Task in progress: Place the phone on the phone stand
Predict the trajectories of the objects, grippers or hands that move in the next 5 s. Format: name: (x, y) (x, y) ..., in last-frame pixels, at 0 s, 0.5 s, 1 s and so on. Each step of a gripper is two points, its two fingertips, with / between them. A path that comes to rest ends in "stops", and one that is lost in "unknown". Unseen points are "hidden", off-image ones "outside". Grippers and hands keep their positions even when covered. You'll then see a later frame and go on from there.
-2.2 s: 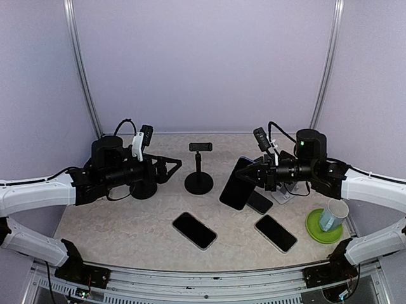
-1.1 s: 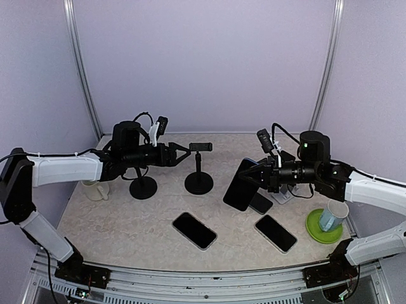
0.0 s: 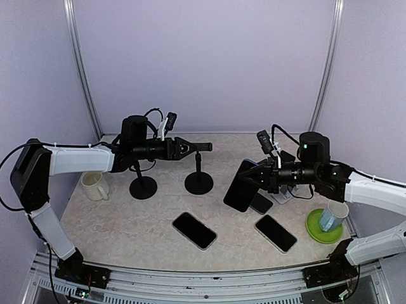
black phone with blue edge: (242, 186) (242, 186) (242, 187) (242, 187) (242, 187) (242, 187) (242, 188) (243, 181) (244, 175) (245, 173) (248, 167)
black round-base phone stand: (199, 170) (199, 170) (199, 170) (199, 170) (199, 170) (200, 171) (201, 171) (209, 180) (219, 192) (223, 196) (223, 196)
robot's left gripper: (187, 148)/(196, 148) (191, 147)/(197, 147) (192, 148)/(197, 148) (194, 149)/(196, 149) (194, 150)/(196, 150) (194, 150)/(196, 150) (195, 151)/(197, 151) (205, 159)/(207, 160) (215, 169)/(216, 170) (215, 164)/(216, 168) (216, 164)/(217, 168)
robot's right gripper: (240, 175)/(240, 174) (240, 176)/(240, 175) (240, 176)/(240, 175) (240, 177)/(240, 176) (240, 177)/(240, 176) (239, 177)/(240, 176) (239, 177)/(240, 176) (240, 170)/(240, 169) (241, 164)/(241, 162) (242, 164)/(242, 162) (246, 158)/(246, 156)

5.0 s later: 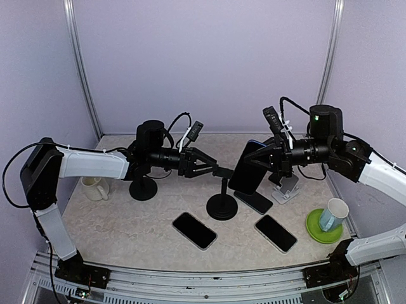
black phone with blue edge: (248, 167) (250, 166) (251, 165) (251, 165) (251, 165) (251, 165) (251, 165) (250, 165) (250, 165) (238, 161) (227, 158)
robot's right gripper: (246, 158)/(246, 156) (247, 157)/(247, 155) (247, 156)/(248, 154) (248, 156)/(248, 154) (247, 156)/(248, 154) (247, 156)/(248, 154) (247, 156)/(248, 154) (247, 156)/(248, 154) (247, 156)/(248, 154) (238, 147)/(238, 145) (221, 154)/(220, 153)

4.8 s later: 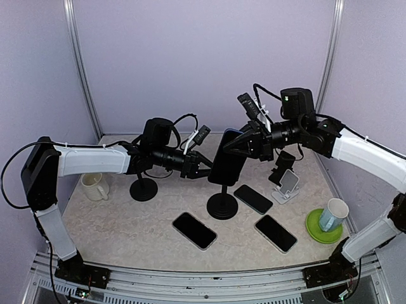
black phone with blue edge: (228, 157) (225, 161) (222, 164) (222, 168) (223, 172) (223, 175) (223, 175) (224, 175) stops
robot's right gripper: (225, 148)/(224, 147) (216, 156)/(215, 154) (219, 157)/(218, 156) (216, 162)/(215, 161) (218, 162)/(217, 161) (219, 167)/(218, 166) (220, 166)/(219, 166) (220, 166)/(219, 165) (222, 167)/(222, 166) stops

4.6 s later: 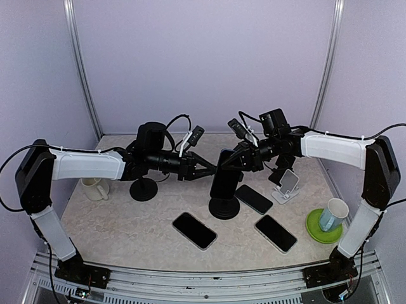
robot's left gripper: (213, 168)/(214, 170) (211, 169)/(212, 171) (211, 169)/(212, 171) (214, 168)/(215, 170) (216, 167)/(217, 169) (217, 167)/(218, 170) (214, 169)/(219, 175) (206, 172)/(213, 180) (202, 173)/(211, 180) stops

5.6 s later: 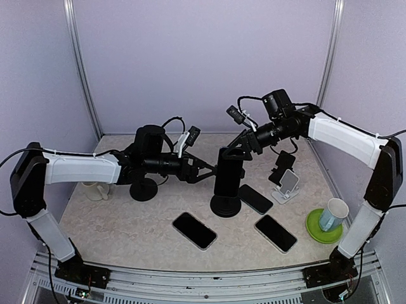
black phone with blue edge: (229, 172) (229, 172) (229, 172) (229, 172) (228, 170) (224, 161) (221, 155) (221, 149) (220, 149) (220, 149) (220, 134)
black round-base phone stand: (226, 193) (226, 193) (226, 193) (226, 193) (226, 192) (219, 185) (216, 178) (218, 173) (219, 174) (220, 173) (220, 158)
robot's left gripper: (206, 165)/(216, 172) (211, 168)/(218, 173) (215, 170)/(218, 173) (216, 170)/(218, 172) (215, 168)/(217, 169) (211, 158)/(212, 159) (208, 151)/(210, 152) (208, 145)/(209, 146) (208, 144)/(209, 145) (205, 137)/(210, 142) (190, 131)/(199, 137)
robot's right gripper: (224, 156)/(229, 148) (234, 152)/(242, 144) (247, 150)/(258, 144) (248, 149)/(259, 143) (249, 150)/(260, 144) (248, 151)/(253, 145) (239, 150)/(242, 146) (233, 150)/(233, 148) (230, 150)/(230, 149) (228, 154)/(228, 154) (227, 138)/(227, 138)

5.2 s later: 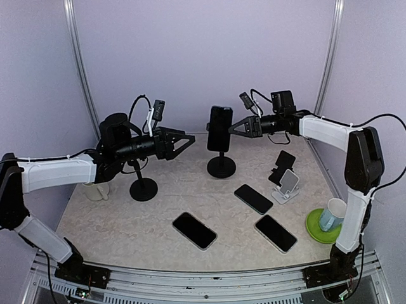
black phone with blue edge: (220, 129) (229, 118) (237, 114) (238, 116) stops
black round-base phone stand: (221, 153) (230, 140) (234, 135) (236, 137) stops
robot's left gripper: (184, 134)/(194, 139) (177, 139)/(188, 145) (167, 141)/(178, 148) (160, 146)/(173, 152) (160, 147)/(173, 154) (160, 147)/(174, 154) (160, 148)/(174, 155) (153, 149)/(167, 155) (126, 146)/(142, 146) (107, 157)/(124, 151) (113, 162)/(123, 157)
robot's right gripper: (230, 130)/(230, 130) (239, 117)/(239, 116) (245, 115)/(245, 115) (247, 116)/(247, 116) (247, 120)/(247, 120) (248, 120)/(247, 120) (248, 117)/(249, 115) (252, 118)/(259, 116) (259, 130)/(270, 125) (242, 138)/(254, 129) (238, 145)/(249, 135)

